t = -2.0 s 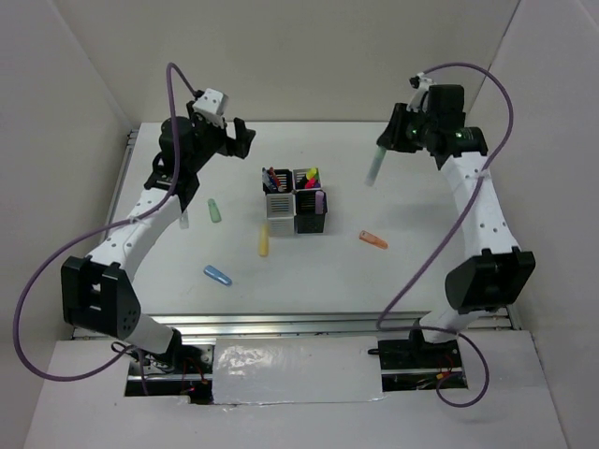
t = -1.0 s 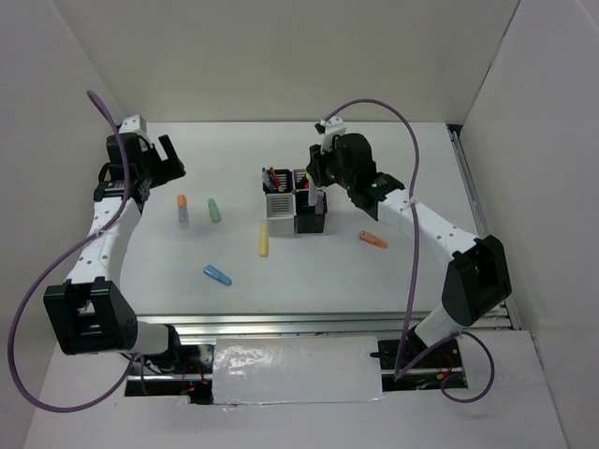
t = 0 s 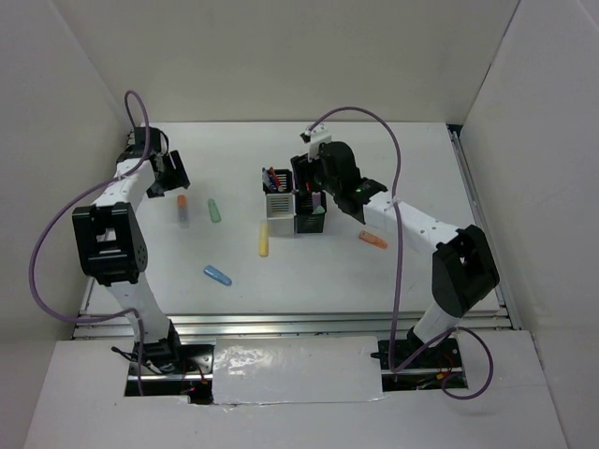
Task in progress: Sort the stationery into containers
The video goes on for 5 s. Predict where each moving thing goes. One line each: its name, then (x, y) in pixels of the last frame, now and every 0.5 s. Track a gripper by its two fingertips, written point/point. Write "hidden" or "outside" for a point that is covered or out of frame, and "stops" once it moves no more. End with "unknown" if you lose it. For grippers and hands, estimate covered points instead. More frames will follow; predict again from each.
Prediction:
orange-capped highlighter: (183, 211) (183, 211) (188, 211) (222, 146) (295, 165) (316, 173) (312, 177) (306, 188) (309, 208) (314, 215) (314, 215)
robot's left gripper: (163, 194)/(185, 186) (176, 202)/(192, 197) (183, 203)/(191, 201) (219, 133)/(226, 133) (301, 153)/(306, 159) (323, 161)/(327, 168) (316, 163)/(320, 169) (311, 175)/(315, 181) (311, 181)/(317, 190) (304, 167)/(312, 178) (242, 196)/(253, 202)
robot's right gripper: (295, 176)/(314, 167) (314, 150)/(335, 142) (321, 150)/(342, 142) (362, 141)/(383, 140) (389, 150)/(411, 151) (403, 160)/(425, 162) (403, 164)/(426, 167) (403, 165)/(426, 167) (401, 166)/(424, 168) (372, 178)/(394, 171) (362, 186)/(383, 176)

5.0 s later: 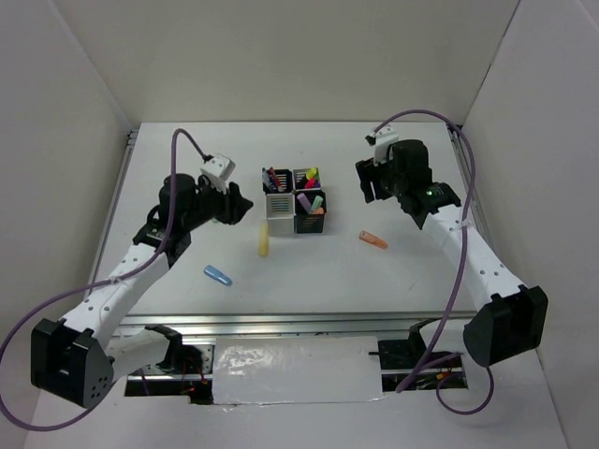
pale yellow highlighter: (263, 240) hidden hidden hidden hidden (256, 204) (280, 205) (282, 205) (272, 202) (267, 201) (245, 200)
robot's left gripper: (242, 196)/(253, 202) (248, 250)/(265, 253) (249, 250)/(269, 249) (250, 245)/(264, 244) (232, 244)/(240, 242) (249, 206)/(255, 206) (271, 212)/(276, 213) (274, 213)/(279, 212) (265, 211)/(271, 209) (261, 210)/(267, 206) (241, 209)/(246, 204)
robot's right gripper: (363, 186)/(384, 176) (379, 187)/(401, 181) (393, 195)/(416, 191) (395, 196)/(418, 192) (388, 199)/(411, 193) (351, 194)/(368, 179) (335, 195)/(346, 175) (301, 220)/(301, 201) (288, 221)/(285, 207) (269, 223)/(266, 212) (262, 222)/(256, 213)

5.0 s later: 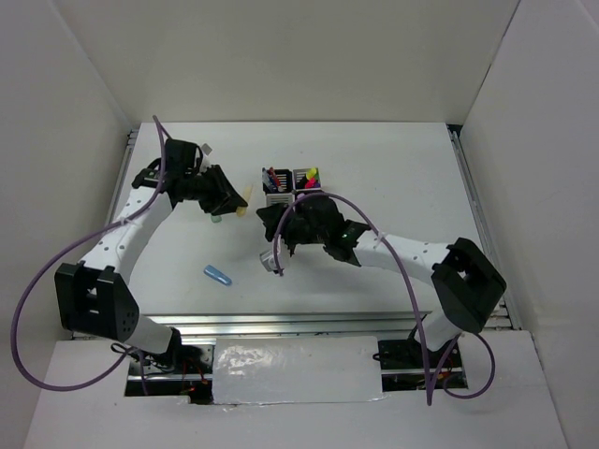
pale yellow highlighter: (245, 200) (242, 203) (243, 205) (243, 206) (240, 206) (235, 201) (227, 193) (229, 190) (243, 185) (267, 175) (317, 169)
robot's left gripper: (240, 209)/(246, 204) (236, 211)/(242, 207) (239, 213)/(245, 208) (240, 216)/(246, 211) (236, 216)/(242, 211) (233, 212)/(240, 208) (225, 205)/(231, 201) (214, 214)/(237, 196) (183, 198)/(199, 174) (159, 173)/(177, 153) (174, 183)/(196, 173)
robot's right gripper: (262, 222)/(256, 213) (250, 220)/(243, 210) (245, 228)/(237, 220) (239, 227)/(231, 219) (237, 225)/(229, 218) (236, 220)/(229, 214) (224, 208)/(222, 206) (222, 203)/(219, 200) (221, 204)/(220, 199) (248, 172)/(248, 166) (316, 157)/(319, 153)

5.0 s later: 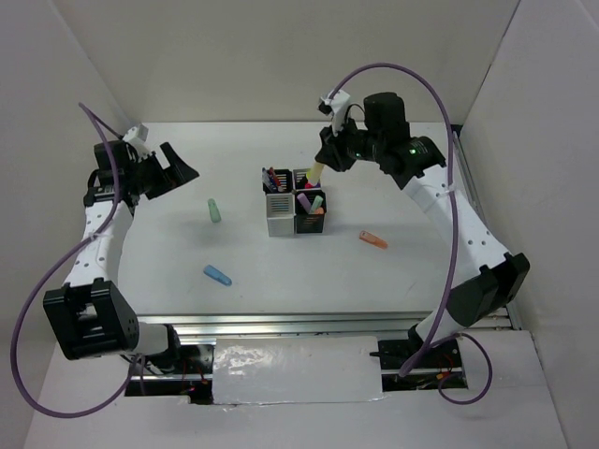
pale yellow highlighter: (317, 167) (312, 190) (310, 192) (309, 197) (308, 201) (307, 205) (309, 206) (310, 210) stops
robot's left gripper: (174, 183)/(196, 173) (175, 188)/(200, 181) (181, 188)/(207, 182) (184, 186)/(211, 181) (185, 188)/(212, 183) (187, 190)/(215, 186) (185, 192)/(214, 188) (188, 199)/(216, 194) (193, 202)/(216, 197) (202, 213)/(218, 210) (216, 211)/(224, 210)
robot's right gripper: (316, 157)/(319, 153) (310, 178)/(314, 175) (307, 179)/(310, 176) (306, 187)/(309, 184) (306, 192)/(309, 189) (302, 200)/(305, 197) (304, 202)/(307, 199) (299, 203)/(306, 194) (298, 194)/(308, 183) (367, 186)/(384, 177) (382, 233)/(402, 220)

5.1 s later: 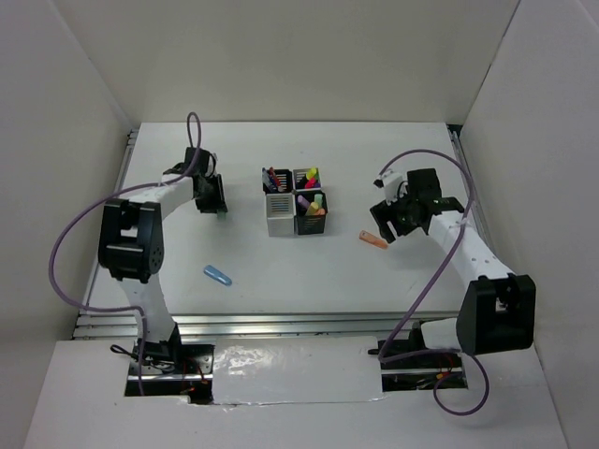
small translucent green case: (221, 210) (252, 177) (276, 186) (282, 194) (280, 215) stops
small translucent orange case: (373, 239) (373, 239) (373, 239) (373, 239) (373, 239) (368, 230) (310, 192) (280, 188) (272, 190) (271, 191) (273, 197)
robot's left gripper: (219, 211)/(226, 209) (249, 179)/(255, 182) (272, 188)/(277, 193) (279, 191)/(286, 199) (277, 175)/(290, 190) (247, 158)/(264, 172) (229, 185)/(245, 197) (204, 197)/(223, 208) (203, 211)/(220, 223) (205, 215)/(221, 226) (205, 216)/(221, 227)
robot's right gripper: (381, 234)/(401, 221) (374, 241)/(388, 229) (372, 245)/(385, 233) (369, 244)/(381, 233) (369, 243)/(376, 236) (371, 231)/(376, 227) (311, 186)/(316, 180) (275, 192)/(279, 186) (269, 196)/(273, 190) stops

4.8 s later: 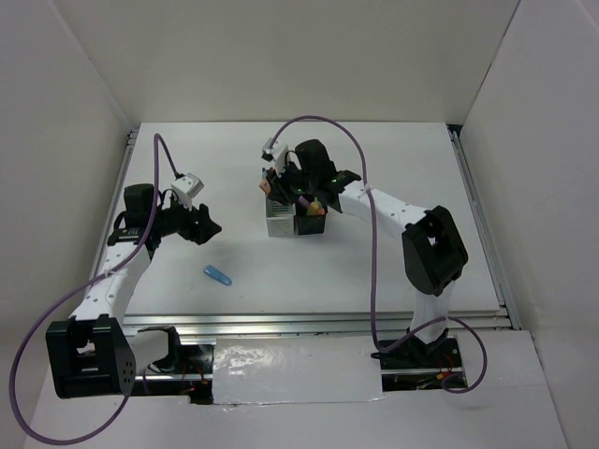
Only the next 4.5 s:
small translucent orange case: (271, 191) (277, 206) (279, 213) stops
small translucent blue case: (217, 275) (217, 275) (217, 275) (217, 275) hidden (217, 275) hidden hidden hidden (281, 193)
robot's left gripper: (205, 216)/(221, 227) (205, 216)/(221, 227) (211, 225)/(222, 241) (228, 259)/(224, 281) (231, 266)/(223, 283) (231, 275)/(222, 289) (234, 275)/(230, 281) (289, 193)/(289, 201) (290, 182)/(292, 189) (284, 184)/(286, 191)
robot's right gripper: (268, 196)/(272, 191) (268, 198)/(273, 192) (264, 199)/(274, 185) (309, 159)/(324, 147) (338, 174)/(354, 164) (347, 174)/(363, 165) (348, 178)/(364, 169) (361, 173)/(379, 167) (369, 170)/(387, 166) (370, 170)/(388, 166)

